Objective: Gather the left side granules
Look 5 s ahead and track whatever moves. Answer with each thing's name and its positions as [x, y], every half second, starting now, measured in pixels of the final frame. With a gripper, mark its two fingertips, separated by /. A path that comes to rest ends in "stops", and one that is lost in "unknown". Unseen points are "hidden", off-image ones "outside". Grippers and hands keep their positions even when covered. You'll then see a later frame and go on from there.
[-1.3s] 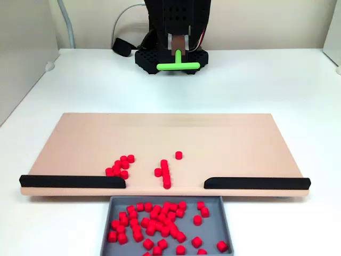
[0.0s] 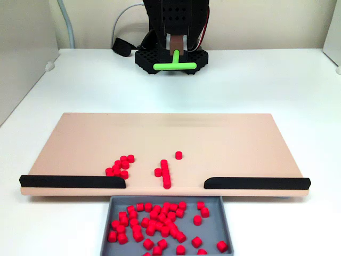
green T-shaped pusher with brown handle: [176, 54] [182, 57] [188, 60] [195, 67] [204, 90] [217, 116] [230, 141] [225, 148] [215, 151] [206, 154] [197, 156]
red cylindrical granule: [178, 155] [178, 155] [178, 155] [178, 155] [178, 155] [178, 155] [178, 155] [176, 155] [173, 156] [170, 156] [162, 157]
gripper: [169, 46]/[177, 46] [166, 46]/[174, 46] [170, 50]/[177, 51] [198, 54]/[204, 56] [219, 79]/[224, 82] [244, 107]/[246, 110] [251, 137]/[252, 141] [243, 144]/[244, 149] [237, 146]/[238, 151] [222, 148]/[223, 153] [212, 149]/[214, 154]

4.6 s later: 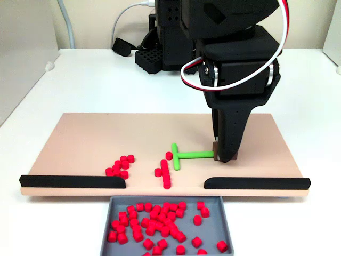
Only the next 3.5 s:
green T-shaped pusher with brown handle: [204, 155] [195, 156] [193, 157] [192, 120] [190, 83] [189, 61] [186, 63] [186, 63]
red cylindrical granule: [169, 156] [160, 157] stops
gripper: [220, 148]/[221, 153] [210, 149]/[212, 154] [210, 149]/[211, 154] [245, 102]/[248, 106] [207, 53]/[216, 54] [181, 53]/[190, 54] [177, 55]/[187, 55] [177, 55]/[187, 55]

